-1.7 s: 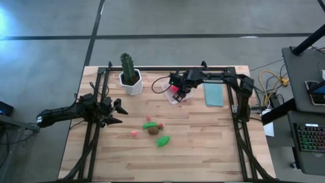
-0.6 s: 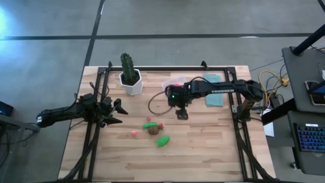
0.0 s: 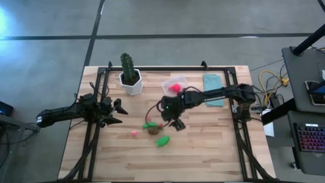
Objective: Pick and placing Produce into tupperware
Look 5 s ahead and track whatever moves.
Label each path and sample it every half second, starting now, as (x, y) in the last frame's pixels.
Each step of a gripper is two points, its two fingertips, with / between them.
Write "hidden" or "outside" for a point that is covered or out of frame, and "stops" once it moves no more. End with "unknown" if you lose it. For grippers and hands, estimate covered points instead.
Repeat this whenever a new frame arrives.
robot's right gripper: (169, 126)/(166, 119) (164, 128)/(161, 121) (164, 129)/(159, 122) (161, 129)/(157, 122) (161, 128)/(157, 122) (161, 128)/(158, 121) (161, 128)/(158, 121) (160, 128)/(158, 123) (161, 127)/(160, 123) (162, 114)/(161, 109) (176, 93)/(178, 89)

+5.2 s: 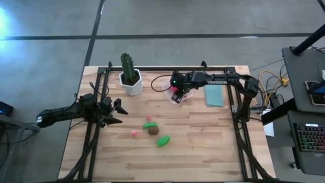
robot's right gripper: (176, 94)/(179, 90) (174, 95)/(178, 89) (168, 103)/(171, 96) (166, 113)/(169, 106) (169, 130)/(167, 121) (171, 135)/(169, 128) (170, 142)/(166, 133) (164, 144)/(160, 134) (164, 146)/(161, 137) (166, 147)/(161, 139) (163, 147)/(159, 139)

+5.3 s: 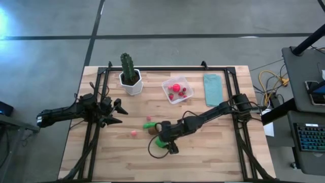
robot's left gripper: (127, 114)/(122, 121) (127, 114)/(122, 121) (127, 114)/(122, 121) (127, 114)/(122, 121) (125, 108)/(118, 113) (107, 93)/(97, 99) (112, 88)/(103, 92) (126, 95)/(120, 99) (122, 114)/(121, 119) (120, 109)/(117, 116) (124, 116)/(121, 125)
robot's right gripper: (162, 147)/(160, 138) (161, 145)/(161, 137) (157, 146)/(157, 137) (155, 130)/(157, 121) (152, 108)/(158, 101) (155, 105)/(161, 98) (154, 102)/(157, 95) (179, 75)/(184, 69) (186, 85)/(191, 79) (189, 83)/(194, 76) (189, 83)/(194, 76)

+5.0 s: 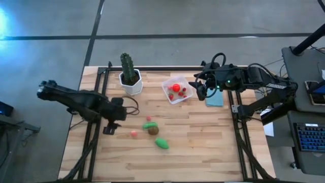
small pink fruit: (134, 133) hidden hidden hidden hidden hidden (137, 131) (152, 106) (171, 94) (175, 91) (176, 96)
robot's left gripper: (124, 116)/(121, 125) (132, 125)/(130, 133) (136, 131)/(134, 139) (138, 133)/(137, 140) (135, 133)/(135, 139) (136, 134)/(135, 137) (139, 129)/(139, 132) (154, 103)/(154, 106) (171, 91)/(172, 94) (174, 88)/(176, 91) (172, 86)/(175, 91)
robot's right gripper: (189, 83)/(194, 76) (193, 85)/(198, 78) (196, 84)/(201, 77) (198, 85)/(202, 78) (197, 86)/(202, 79) (197, 86)/(202, 79) (196, 88)/(199, 81) (204, 94)/(205, 87) (203, 96)/(205, 89) (212, 94)/(213, 86) (213, 91)/(214, 83)

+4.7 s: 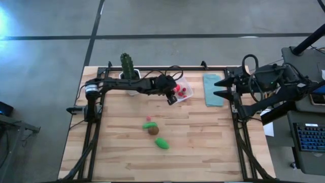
small pink fruit: (175, 90) (176, 99) stops
small pink fruit: (149, 118) (149, 118) (149, 118) (149, 118) (149, 118) (149, 118) (149, 118) (160, 108) (172, 93) (173, 97) (173, 100)
robot's left gripper: (174, 88)/(175, 90) (172, 85)/(175, 91) (156, 101)/(157, 106) (147, 110)/(147, 115) (149, 114)/(148, 120) (151, 116)/(151, 121) (152, 117)/(152, 120) (163, 105)/(163, 108) (173, 88)/(175, 93) (167, 95)/(168, 101) (149, 110)/(149, 116)

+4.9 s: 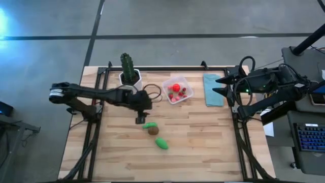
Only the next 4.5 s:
green toy cucumber: (150, 125) (150, 125) (150, 125) (151, 125) (161, 110) (172, 95) (177, 92) (178, 95) stops
robot's left gripper: (151, 107)/(151, 113) (150, 120)/(149, 126) (150, 121)/(150, 127) (153, 123)/(153, 127) (155, 117)/(155, 121) (169, 87)/(170, 91) (180, 87)/(182, 92) (167, 103)/(166, 110) (155, 117)/(152, 124) (156, 116)/(155, 125)

